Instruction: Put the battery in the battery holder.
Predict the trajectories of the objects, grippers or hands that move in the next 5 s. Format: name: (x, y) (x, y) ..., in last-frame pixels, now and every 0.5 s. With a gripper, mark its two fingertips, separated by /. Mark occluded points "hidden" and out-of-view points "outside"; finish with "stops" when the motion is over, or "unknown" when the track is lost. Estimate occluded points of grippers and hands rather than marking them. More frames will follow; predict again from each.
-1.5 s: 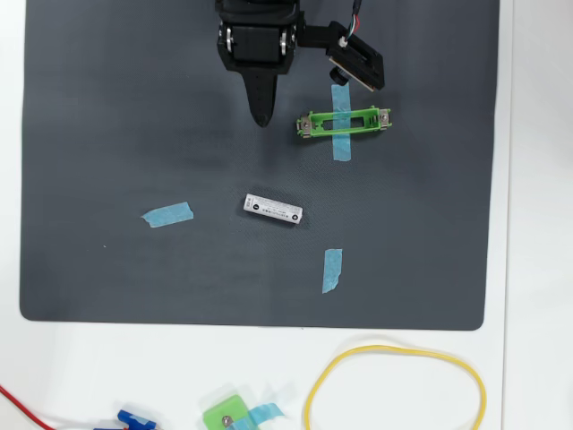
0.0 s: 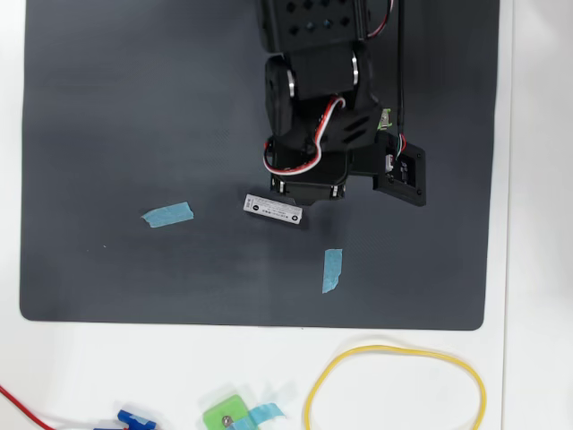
white AA battery: (273, 209) (273, 209) (273, 209) (273, 209) (273, 209) (274, 206) (276, 199) (285, 184) (307, 159) (328, 134) (338, 124)
gripper: (304, 184)/(304, 184) (289, 201)/(292, 187) (288, 192)/(291, 175) (287, 189)/(290, 171) (288, 197)/(291, 179) (287, 188)/(289, 170) (284, 171)/(286, 153) (284, 170)/(285, 163) (325, 153)/(325, 146) (337, 125)/(337, 117) (346, 108)/(345, 101)

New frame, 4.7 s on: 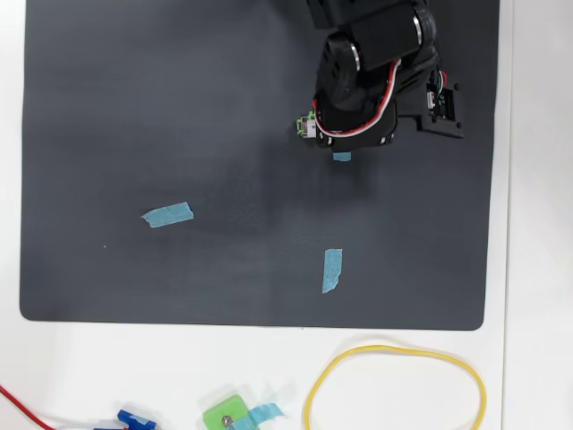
gripper: (333, 117)/(334, 110) (350, 118)/(350, 111) (343, 119)/(343, 112) (336, 114)/(336, 107) (342, 111)/(341, 92) (342, 111)/(342, 110) (342, 112)/(342, 112) (340, 99)/(340, 99) (254, 135)/(254, 135) (254, 142)/(254, 142) (254, 129)/(254, 129)

